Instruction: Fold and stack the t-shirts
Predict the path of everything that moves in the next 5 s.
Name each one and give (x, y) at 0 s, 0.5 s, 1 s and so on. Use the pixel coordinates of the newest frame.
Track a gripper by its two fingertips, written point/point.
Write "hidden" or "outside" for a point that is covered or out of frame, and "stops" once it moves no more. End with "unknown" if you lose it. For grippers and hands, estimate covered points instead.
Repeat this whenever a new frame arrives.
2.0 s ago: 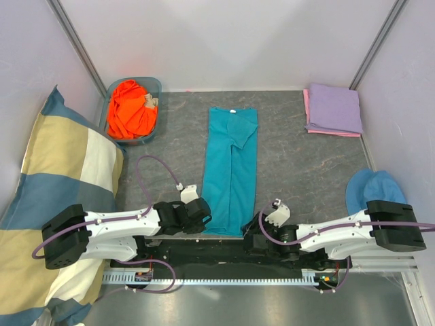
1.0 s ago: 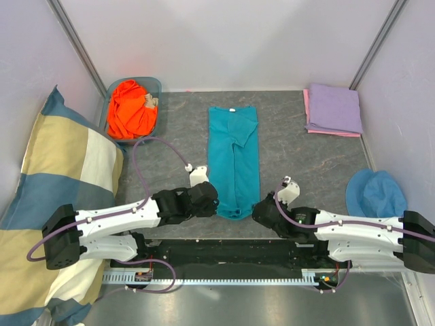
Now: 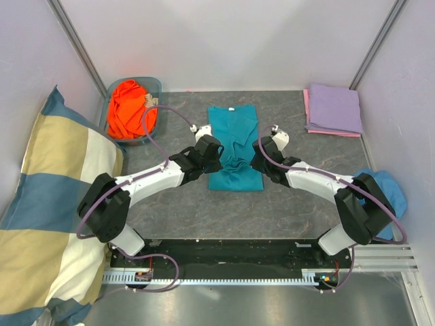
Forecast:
teal t-shirt: (234, 148) (235, 146) (235, 146) (235, 145) (235, 145) (235, 145) (235, 147) (236, 152) (232, 162) (229, 168) (231, 159)
robot's left gripper: (219, 163)/(219, 163) (214, 158)/(214, 158) (193, 151)/(213, 145) (196, 192)/(217, 189) (202, 185)/(222, 182) (206, 183)/(225, 179) (217, 186)/(217, 186) (216, 192)/(216, 192) (208, 221)/(208, 221) (217, 200)/(217, 200) (207, 175)/(207, 175)
robot's right gripper: (254, 161)/(254, 161) (257, 150)/(257, 150) (261, 141)/(277, 149) (263, 179)/(279, 186) (260, 177)/(271, 182) (260, 179)/(265, 182) (260, 181)/(261, 182) (258, 188)/(258, 188) (255, 214)/(255, 214) (242, 190)/(242, 190) (249, 161)/(249, 161)

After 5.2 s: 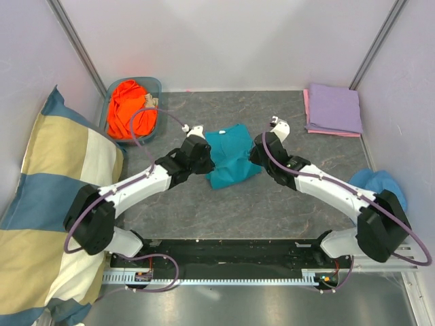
teal t-shirt: (231, 156) (228, 144) (227, 134) (224, 123) (228, 131) (233, 164) (236, 184) (239, 193) (239, 195) (239, 194) (239, 183)
robot's left gripper: (213, 164)/(213, 164) (210, 143)/(210, 143) (212, 135)/(212, 135) (209, 121)/(209, 121) (224, 162)/(224, 162) (210, 197)/(210, 197) (201, 217)/(201, 217) (200, 219)/(200, 219) (212, 239)/(212, 239) (217, 234)/(217, 234) (217, 206)/(217, 206)
robot's right gripper: (252, 151)/(252, 151) (246, 130)/(246, 130) (243, 122)/(243, 122) (240, 111)/(240, 111) (253, 153)/(253, 153) (253, 194)/(253, 194) (246, 238)/(246, 238) (257, 228)/(257, 228) (265, 224)/(265, 224) (266, 215)/(266, 215) (269, 193)/(269, 193)

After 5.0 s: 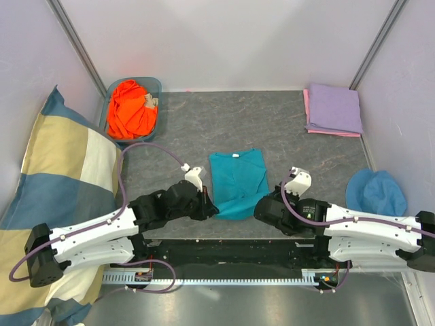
teal t-shirt: (239, 184) (236, 175) (237, 171) (239, 171) (238, 172) (238, 172) (238, 172) (237, 172) (235, 172) (232, 174) (228, 178)
robot's left gripper: (218, 210)/(218, 210) (222, 190)/(222, 190) (223, 177)/(223, 177) (219, 161)/(219, 161) (197, 150)/(212, 143) (198, 152)/(213, 145) (200, 175)/(215, 171) (208, 180)/(208, 180) (209, 182)/(209, 182) (215, 188)/(215, 188) (219, 196)/(219, 196)
robot's right gripper: (269, 195)/(269, 195) (261, 173)/(261, 173) (261, 162)/(261, 162) (258, 149)/(258, 149) (249, 142)/(265, 145) (255, 146)/(273, 150) (254, 168)/(270, 170) (255, 174)/(270, 176) (254, 181)/(269, 183) (248, 189)/(262, 191) (241, 191)/(256, 193)

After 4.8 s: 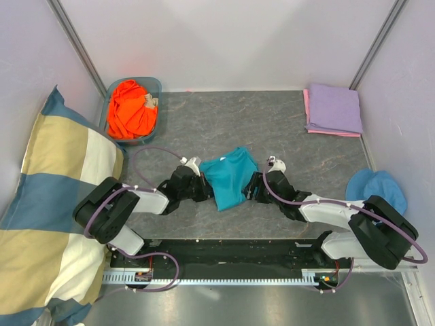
teal t-shirt: (230, 177) (228, 180) (228, 181) (228, 181) (228, 181) (228, 181) (227, 178) (223, 178) (218, 180) (210, 187) (207, 192)
robot's left gripper: (219, 193)/(219, 193) (210, 200)/(218, 198) (195, 204)/(209, 201) (211, 178)/(216, 177) (232, 179)/(234, 179) (234, 173)/(236, 173) (224, 168)/(225, 168) (217, 166)/(217, 166) (213, 169)/(213, 169) (201, 180)/(201, 180) (202, 186)/(202, 186)
robot's right gripper: (243, 191)/(257, 193) (242, 190)/(261, 193) (243, 184)/(263, 187) (244, 184)/(264, 187) (242, 185)/(261, 188) (241, 196)/(259, 200) (234, 205)/(252, 211) (230, 198)/(247, 206) (226, 195)/(242, 204) (223, 193)/(238, 202) (204, 192)/(217, 201)

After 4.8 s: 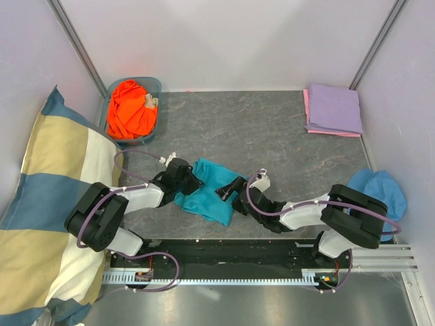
teal t-shirt: (210, 191) (204, 194) (201, 198) (232, 190) (249, 153) (280, 121) (299, 105) (314, 90) (320, 87) (328, 97) (333, 104)
robot's left gripper: (203, 184)/(203, 184) (201, 187)/(201, 187) (190, 189)/(206, 178) (174, 186)/(193, 175) (174, 189)/(193, 179) (179, 190)/(198, 181) (188, 180)/(207, 172) (189, 180)/(207, 172) (189, 180)/(207, 172) (191, 178)/(209, 170) (193, 177)/(211, 169)
robot's right gripper: (217, 191)/(231, 201) (204, 199)/(210, 202) (210, 204)/(210, 205) (240, 198)/(241, 198) (257, 152)/(258, 152) (293, 114)/(294, 113) (310, 104)/(311, 103) (319, 89)/(320, 89) (326, 84)/(328, 84) (335, 95)/(336, 94) (334, 104)/(347, 103)

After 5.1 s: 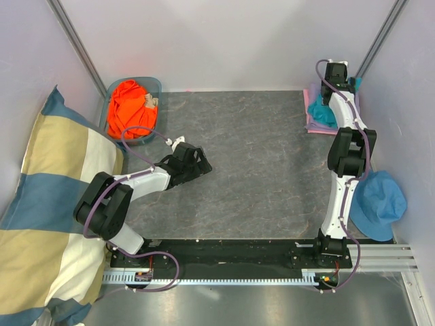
teal t-shirt: (334, 105) (338, 110) (341, 110) stops
robot's left gripper: (193, 177)/(211, 169) (193, 176)/(211, 168) (192, 184)/(212, 178) (188, 187)/(208, 181) stops
robot's right gripper: (334, 103)/(353, 102) (341, 96)/(363, 100) (309, 111)/(333, 118) (305, 113)/(327, 119) (310, 96)/(330, 99) (319, 102)/(334, 104) (323, 107)/(335, 109) (320, 110)/(334, 111) (323, 117)/(325, 117) (325, 115)/(325, 115) (325, 108)/(325, 108)

